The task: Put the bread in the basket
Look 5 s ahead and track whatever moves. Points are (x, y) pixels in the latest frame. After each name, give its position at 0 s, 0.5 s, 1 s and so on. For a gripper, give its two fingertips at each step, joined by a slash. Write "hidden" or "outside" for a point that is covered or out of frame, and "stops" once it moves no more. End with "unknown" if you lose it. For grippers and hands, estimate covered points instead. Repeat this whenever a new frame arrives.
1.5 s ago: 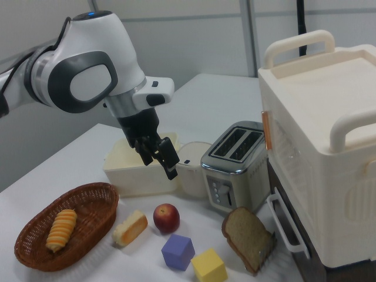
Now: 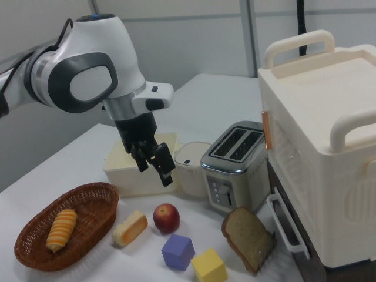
gripper: (168, 183)/(146, 170) (158, 192)/(136, 179) (129, 183)/(105, 177) (79, 188)/(52, 188) (53, 211)/(24, 216) (85, 210)/(60, 209) (118, 212)/(106, 199) (123, 216)/(114, 199) (134, 222)/(124, 206) (138, 227)/(128, 212) (140, 232)/(129, 218)

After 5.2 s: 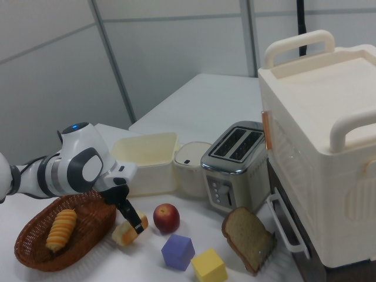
small golden bread bun: (130, 228) (131, 229) (131, 231) (119, 221) (103, 210) (88, 198) (79, 210) (73, 223) (84, 212) (94, 201) (95, 200)
gripper: (140, 231)/(130, 219) (138, 227)/(137, 225) (139, 227)/(137, 225) (139, 225)/(138, 225) (135, 199)/(134, 199) (96, 191)/(95, 191) (90, 193)/(85, 191) (100, 190)/(87, 182) (126, 169)/(117, 159) (145, 173)/(132, 161) (154, 177)/(138, 162)

